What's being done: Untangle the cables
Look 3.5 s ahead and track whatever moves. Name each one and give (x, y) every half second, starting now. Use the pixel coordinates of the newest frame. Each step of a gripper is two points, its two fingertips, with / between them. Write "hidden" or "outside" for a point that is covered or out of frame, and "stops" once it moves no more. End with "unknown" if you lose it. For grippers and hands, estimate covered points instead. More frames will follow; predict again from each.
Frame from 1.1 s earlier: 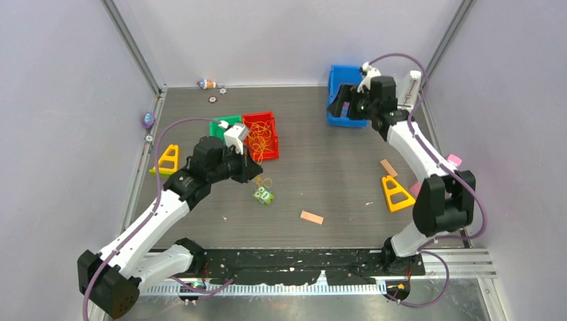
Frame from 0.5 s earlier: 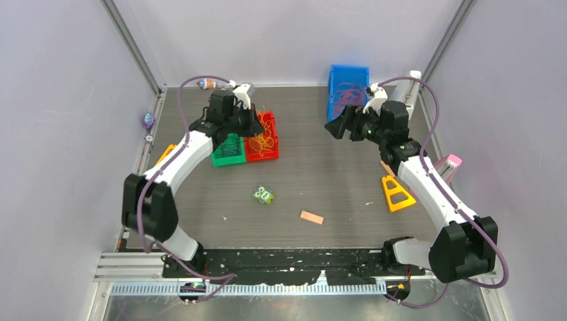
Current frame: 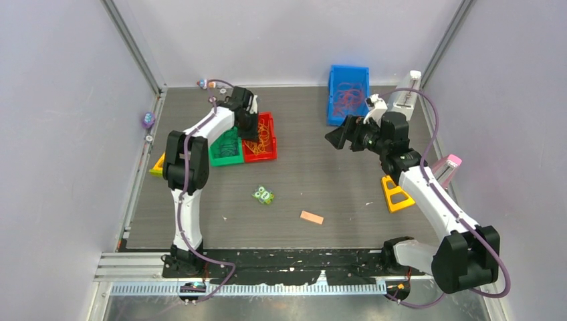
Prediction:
robot's left gripper: (258, 141)/(259, 141) (252, 144)/(261, 144) (249, 128)/(263, 128) (233, 128)/(257, 130) (201, 162)/(228, 163) (186, 166)/(212, 165) (189, 161)/(214, 160) (187, 158)/(213, 157)
robot's right gripper: (327, 136)/(345, 135) (328, 148)/(346, 147) (328, 147)/(347, 147) (333, 144)/(353, 142) (349, 160)/(373, 158) (365, 151)/(391, 150) stops

